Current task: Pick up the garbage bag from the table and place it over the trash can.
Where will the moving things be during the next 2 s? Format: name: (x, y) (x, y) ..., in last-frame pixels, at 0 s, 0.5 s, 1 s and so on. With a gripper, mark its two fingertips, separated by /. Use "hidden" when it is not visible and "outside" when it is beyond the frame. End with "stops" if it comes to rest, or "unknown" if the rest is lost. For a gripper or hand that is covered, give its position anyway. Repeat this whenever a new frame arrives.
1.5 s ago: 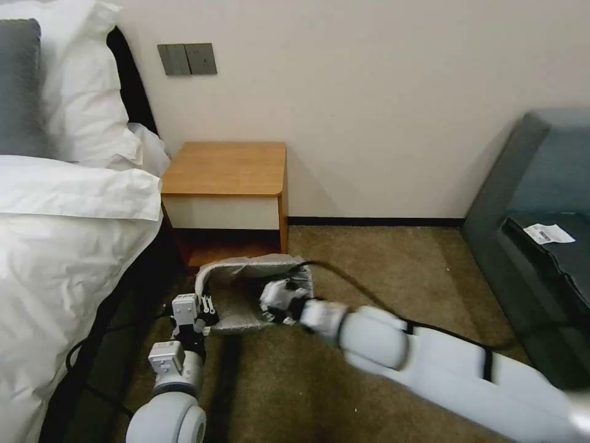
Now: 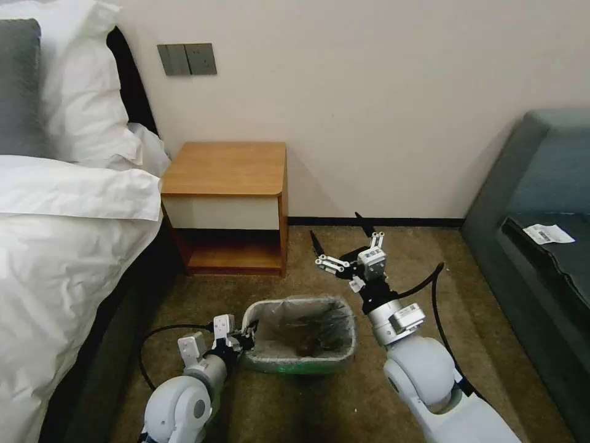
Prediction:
robot's left gripper: (255, 320)/(257, 320) (249, 321)/(264, 317) (237, 324)/(268, 317) (206, 282)/(240, 274) (201, 274)/(237, 273)
robot's right gripper: (358, 215)/(314, 232) (348, 219)/(304, 236) (347, 217)/(303, 235) (350, 245)/(309, 253) (357, 274)/(320, 279)

